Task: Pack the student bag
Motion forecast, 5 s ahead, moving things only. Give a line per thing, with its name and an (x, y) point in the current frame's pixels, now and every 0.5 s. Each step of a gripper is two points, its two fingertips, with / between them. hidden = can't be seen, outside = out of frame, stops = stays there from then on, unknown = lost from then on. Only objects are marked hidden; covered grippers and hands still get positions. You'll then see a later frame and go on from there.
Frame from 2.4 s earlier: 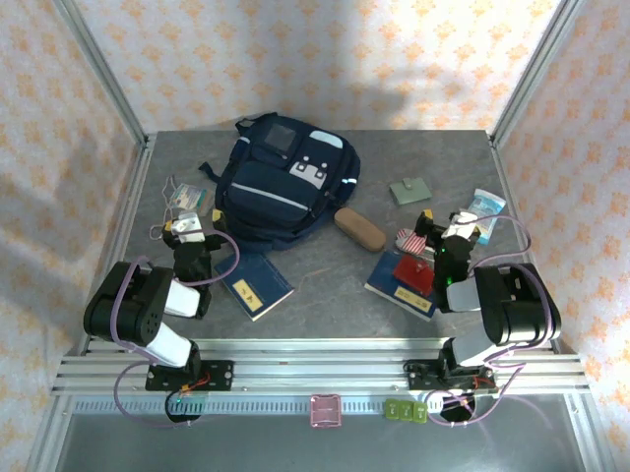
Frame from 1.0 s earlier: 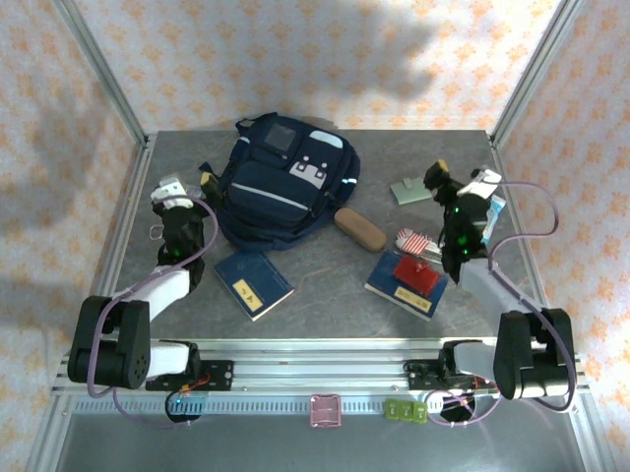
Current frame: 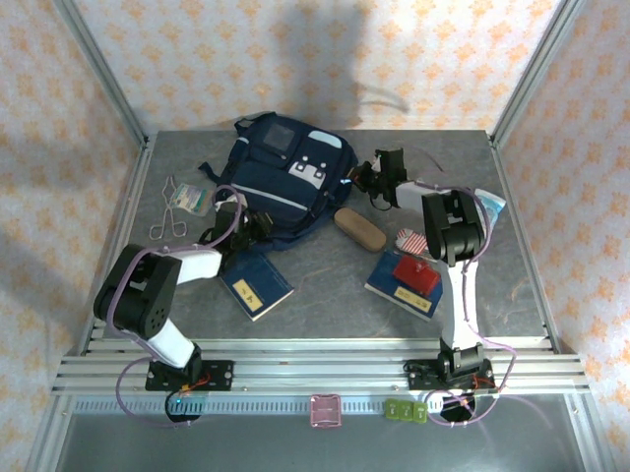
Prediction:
navy backpack: (285, 181) (305, 175) (322, 174) (328, 177) (325, 178) (322, 177) (312, 177) (308, 177) (308, 177) (311, 177) (315, 177)
left gripper: (266, 215)/(270, 220) (271, 201)/(275, 206) (275, 191)/(279, 196) (284, 202)/(288, 209) (309, 231)/(312, 240) (325, 233)/(330, 243) (314, 227)/(329, 233) (316, 220)/(333, 224) (319, 220)/(327, 222) (309, 227)/(314, 230) (300, 233)/(305, 236)
right gripper: (349, 174)/(351, 179) (360, 173)/(361, 178) (367, 178)/(368, 183) (373, 191)/(375, 196) (385, 197)/(387, 202) (383, 191)/(385, 196) (371, 182)/(373, 187) (366, 177)/(368, 182) (365, 177)/(367, 182) (372, 178)/(374, 183) (384, 172)/(386, 177)

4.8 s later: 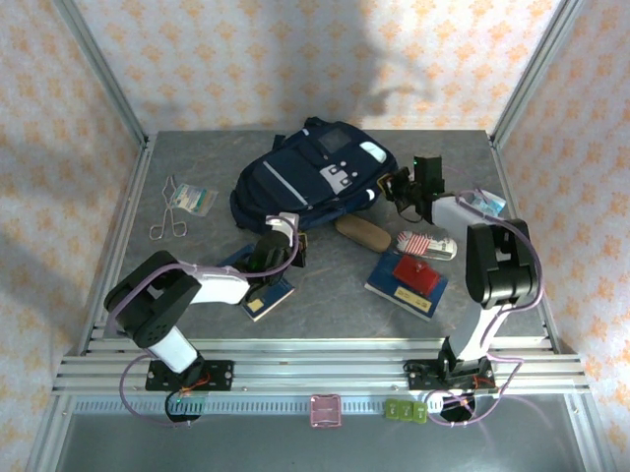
navy backpack: (313, 177) (317, 178) (323, 179) (324, 178) (317, 179) (309, 180) (307, 180) (309, 181) (307, 182) (304, 183) (296, 177)
left gripper: (300, 233)/(305, 236) (299, 234)/(304, 237) (315, 233)/(319, 236) (318, 236)/(322, 238) (308, 237)/(312, 240) (300, 236)/(304, 239) (311, 230)/(314, 234) (325, 228)/(328, 232) (312, 230)/(315, 234) (285, 232)/(288, 236) (306, 229)/(309, 233)
right gripper: (379, 180)/(381, 185) (392, 161)/(394, 166) (357, 192)/(365, 207) (335, 213)/(343, 226) (334, 210)/(338, 214) (337, 199)/(340, 203) (361, 182)/(368, 197) (354, 193)/(366, 213) (339, 207)/(348, 221) (339, 209)/(342, 213) (345, 187)/(349, 194)

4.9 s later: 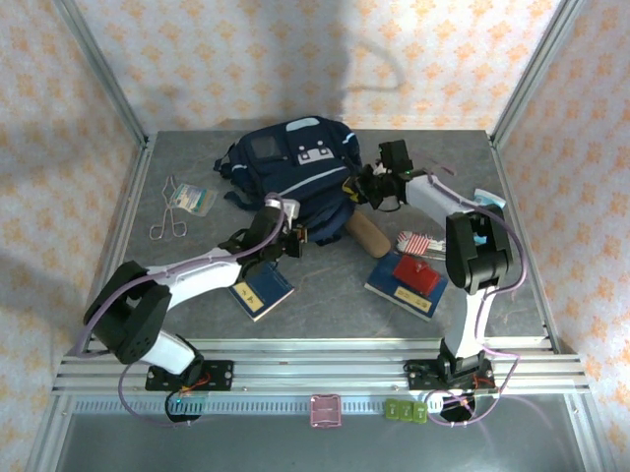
left gripper: (301, 229)/(304, 233) (325, 228)/(328, 232) (329, 231)/(332, 235) (302, 231)/(305, 235) (296, 227)/(299, 231) (316, 223)/(319, 227) (317, 227)/(320, 231) (307, 222)/(310, 227) (296, 214)/(298, 220) (282, 215)/(285, 222) (260, 251)/(263, 258)
right gripper: (344, 185)/(345, 189) (352, 194)/(365, 213) (342, 207)/(350, 217) (342, 208)/(345, 213) (347, 201)/(354, 212) (350, 193)/(365, 213) (339, 206)/(345, 214) (336, 201)/(340, 209) (335, 190)/(340, 203) (328, 188)/(334, 204) (296, 220)/(302, 236)

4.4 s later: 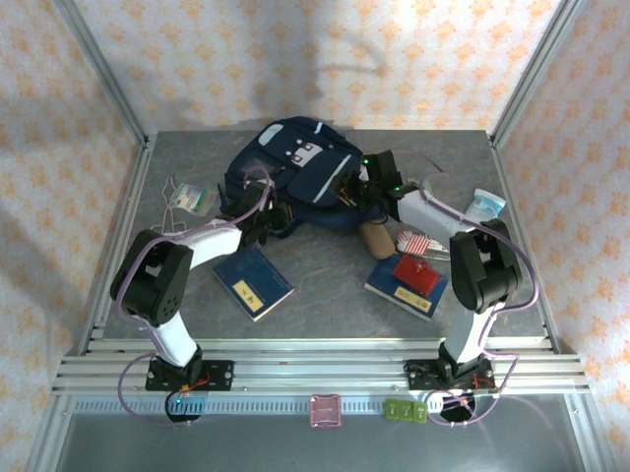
blue book with yellow label: (254, 282) (255, 282) (256, 282) (260, 279) (258, 280) (258, 281) (259, 281) (259, 277) (260, 269) (271, 265) (287, 216)
left gripper: (286, 207)/(289, 215) (265, 244)/(268, 251) (243, 280)/(246, 286) (243, 279)/(246, 285) (242, 278)/(245, 284) (242, 279)/(245, 285) (241, 280)/(244, 286) (242, 280)/(245, 286) (243, 279)/(246, 285) (252, 267)/(256, 279) (253, 215)/(261, 227)
right gripper: (335, 181)/(341, 198) (303, 214)/(308, 230) (271, 247)/(276, 262) (266, 246)/(270, 262) (269, 246)/(271, 265) (267, 246)/(270, 265) (266, 246)/(270, 266) (268, 247)/(270, 264) (268, 244)/(267, 254) (274, 247)/(273, 257) (291, 206)/(293, 212)

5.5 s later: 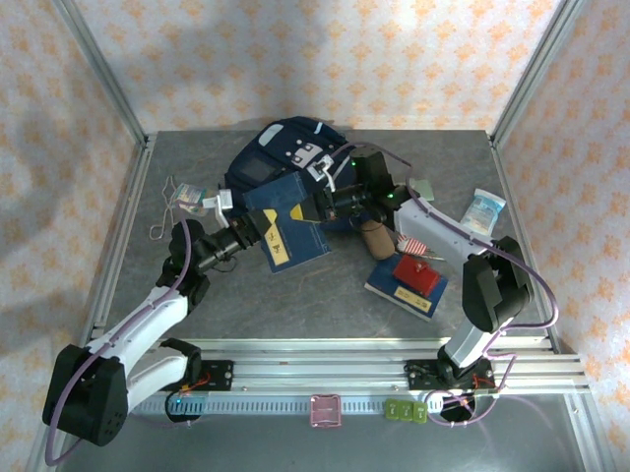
navy backpack: (302, 172) (302, 172) (302, 172) (302, 172) (301, 173) (300, 173) (299, 174) (299, 177) (298, 180) (300, 183) (301, 185)
blue book with yellow label: (286, 222) (283, 210) (293, 194) (302, 178) (340, 176) (378, 175) (416, 173) (408, 185) (369, 194) (325, 185) hidden
left gripper: (274, 211)/(274, 217) (270, 201)/(271, 206) (277, 187)/(278, 193) (285, 174)/(285, 180) (310, 179)/(310, 185) (336, 184)/(335, 190) (362, 189)/(360, 196) (357, 152)/(355, 158) (342, 134)/(341, 140) (334, 134)/(333, 140) (333, 135)/(332, 140)
right gripper: (291, 211)/(293, 217) (294, 208)/(296, 214) (304, 199)/(306, 205) (314, 190)/(316, 196) (347, 189)/(348, 195) (380, 188)/(381, 195) (413, 188)/(413, 195) (406, 198)/(407, 205) (372, 202)/(373, 208) (325, 187)/(326, 193) (307, 181)/(309, 189)

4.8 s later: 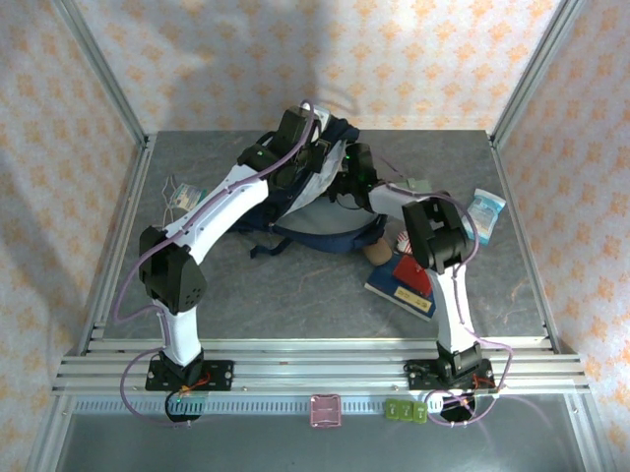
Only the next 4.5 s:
navy backpack: (302, 185) (300, 185) (297, 184) (297, 184) (289, 179) stops
blue book with yellow label: (407, 285) (407, 285) (407, 285) (407, 285) (407, 285) (407, 285) (407, 285) (407, 285) (410, 287) (377, 279)
brown glasses case: (372, 240) (372, 240) (372, 240) (372, 240) (372, 240) (372, 240) (372, 240) (372, 240) (373, 239) (351, 241)
flag-patterned case: (426, 246) (426, 246) (426, 246) (426, 246) (426, 246) hidden (427, 246) (431, 238) stops
left gripper: (334, 134)/(333, 140) (332, 136)/(331, 142) (326, 134)/(325, 140) (326, 134)/(325, 140) (326, 149)/(323, 157) (336, 184)/(335, 196) (355, 236)/(352, 249) (367, 269)/(363, 280) (371, 281)/(367, 292) (351, 275)/(347, 288)
right gripper: (310, 182)/(312, 188) (301, 180)/(304, 191) (317, 184)/(321, 198) (312, 191)/(318, 202) (350, 203)/(353, 211) (372, 229)/(374, 237) (380, 256)/(383, 264) (394, 259)/(398, 267) (398, 257)/(403, 265) (365, 249)/(371, 257)

